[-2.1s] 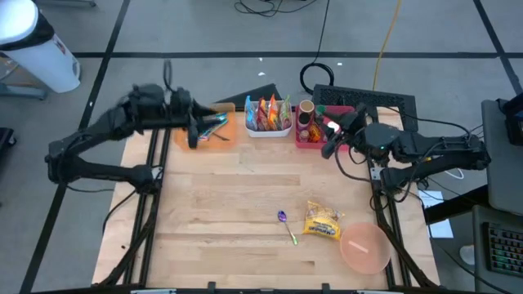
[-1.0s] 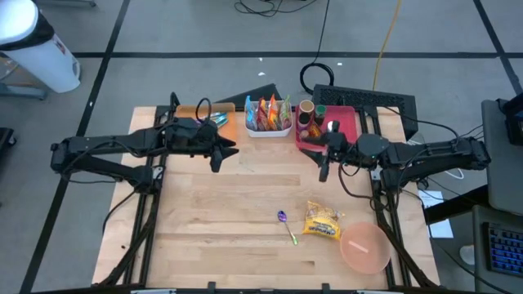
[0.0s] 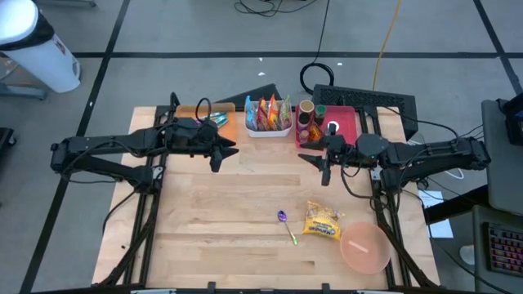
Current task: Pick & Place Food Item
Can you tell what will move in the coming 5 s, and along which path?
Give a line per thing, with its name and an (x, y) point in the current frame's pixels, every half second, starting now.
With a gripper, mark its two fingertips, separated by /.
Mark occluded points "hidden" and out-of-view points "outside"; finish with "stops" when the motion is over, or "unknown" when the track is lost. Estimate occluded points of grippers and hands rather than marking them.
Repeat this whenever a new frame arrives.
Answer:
robot's left gripper: (237, 144)/(239, 150) (239, 142)/(241, 148) (244, 130)/(245, 137) (257, 151)/(255, 160) (269, 195)/(272, 202) (273, 207)/(279, 212) (278, 207)/(285, 214) (278, 211)/(285, 218) (276, 214)/(284, 220) (277, 213)/(282, 217) (277, 211)/(281, 214)
robot's right gripper: (298, 154)/(300, 146) (298, 155)/(300, 148) (298, 151)/(299, 144) (301, 166)/(301, 157) (317, 174)/(318, 166) (316, 202)/(314, 190) (314, 208)/(312, 196) stops

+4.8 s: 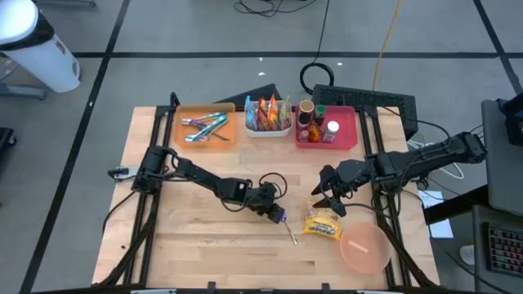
iridescent spoon: (287, 225) (287, 225) (287, 227) (285, 217) (282, 190) (264, 163) (246, 155) (234, 151) (225, 142) (217, 134) (208, 127)
robot's left gripper: (276, 211)/(281, 214) (277, 211)/(282, 214) (277, 215)/(280, 217) (278, 213)/(278, 214) (279, 186)/(279, 186) (257, 143)/(257, 143) (234, 141)/(234, 141) (223, 143)/(223, 143) (211, 132)/(211, 132) (198, 125)/(198, 125) (193, 124)/(193, 124)
robot's right gripper: (313, 206)/(311, 195) (312, 205)/(311, 194) (312, 205)/(311, 194) (312, 205)/(311, 194) (312, 204)/(311, 194) (312, 203)/(311, 193) (311, 200)/(310, 190) (309, 196)/(309, 186) (308, 194)/(309, 184) (307, 190)/(309, 180) (306, 186)/(308, 176)

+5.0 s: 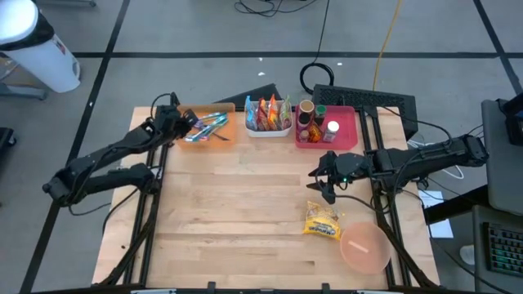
robot's left gripper: (193, 124)/(193, 124) (198, 126)/(198, 126) (200, 130)/(200, 130) (200, 130)/(201, 129) (202, 126)/(205, 122) (215, 113)/(216, 108) (209, 91)/(205, 92) (219, 113)/(217, 118) (248, 148)/(247, 157) (273, 162)/(273, 170) (269, 165)/(268, 172)
robot's right gripper: (306, 186)/(308, 176) (306, 186)/(308, 176) (306, 186)/(308, 176) (307, 186)/(309, 176) (307, 186)/(309, 176) (306, 186)/(308, 176) (303, 184)/(305, 174) (295, 161)/(295, 152) (296, 165)/(295, 155) (298, 192)/(298, 179) (326, 216)/(330, 206)

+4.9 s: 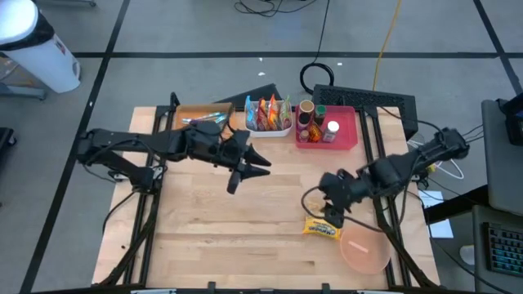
yellow snack bag: (322, 221) (322, 221) (321, 221) (321, 221) (310, 221) (290, 202) (291, 156) (289, 141) (277, 141) (274, 137) (275, 135)
robot's left gripper: (272, 166)/(271, 174) (261, 163)/(259, 171) (260, 171)/(257, 179) (261, 168)/(258, 176) (261, 168)/(259, 176) (258, 166)/(257, 174) (264, 161)/(264, 169) (264, 148)/(266, 156) (264, 145)/(267, 153) (261, 139)/(265, 146) (261, 137)/(263, 140)
robot's right gripper: (320, 211)/(324, 200) (330, 229)/(334, 222) (340, 219)/(346, 211) (333, 218)/(339, 212) (325, 215)/(325, 214) (295, 196)/(296, 196) (296, 152)/(296, 152) (299, 133)/(299, 133) (280, 135)/(280, 135) (271, 136)/(271, 136) (271, 136)/(271, 136)

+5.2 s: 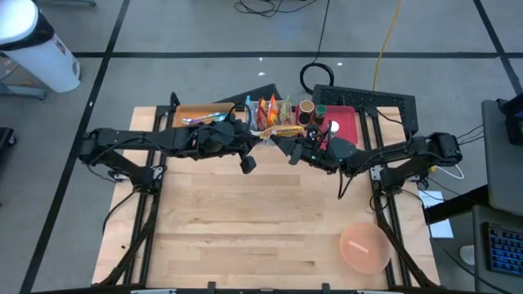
yellow snack bag: (276, 135) (270, 135) (259, 131) (261, 122) (264, 118) (266, 120) (267, 121) (271, 121) (272, 121) stops
robot's left gripper: (263, 138)/(263, 139) (260, 139)/(260, 139) (247, 134)/(247, 134) (251, 116)/(251, 116) (260, 109)/(260, 109) (261, 112)/(261, 112) (261, 108)/(261, 108) (264, 109)/(264, 109) stops
robot's right gripper: (271, 136)/(271, 136) (274, 128)/(274, 127) (281, 123)/(280, 119) (279, 127)/(280, 124) (293, 115)/(295, 111) (297, 116)/(300, 112) (297, 119)/(300, 115) (283, 148)/(285, 142) (275, 143)/(276, 142) (274, 133)/(274, 133) (273, 135)/(273, 135)

